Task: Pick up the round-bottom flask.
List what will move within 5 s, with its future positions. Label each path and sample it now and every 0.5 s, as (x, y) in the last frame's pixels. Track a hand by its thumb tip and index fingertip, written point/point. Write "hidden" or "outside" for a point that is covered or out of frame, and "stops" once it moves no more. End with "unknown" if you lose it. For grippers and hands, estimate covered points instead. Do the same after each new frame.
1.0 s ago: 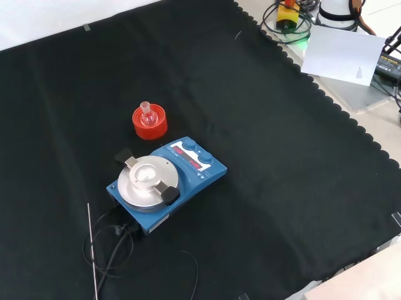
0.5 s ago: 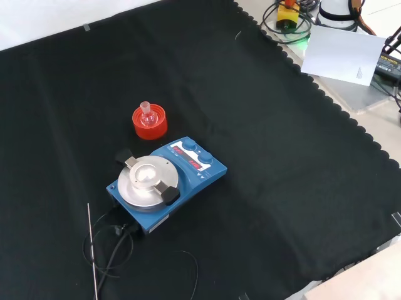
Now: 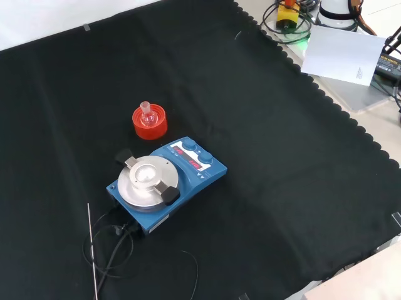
white robot hand: outside outside outside outside (158, 15)/(122, 6) (155, 34)/(119, 22) (153, 54)/(119, 44) (151, 74)/(120, 69) (149, 82)/(118, 77) (150, 89)/(119, 85) (154, 94)/(122, 91)

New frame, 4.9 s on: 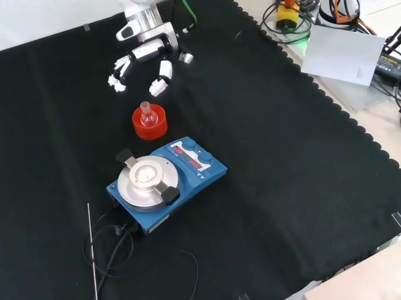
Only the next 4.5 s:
white robot hand: (153, 93)/(121, 89) (157, 99)/(127, 97) (160, 104)/(132, 103) (159, 106)/(130, 105) (156, 105)/(129, 103) (155, 106)/(128, 103) (154, 107)/(130, 104) (154, 108)/(133, 106) (154, 110)/(136, 107) (154, 111)/(138, 107)

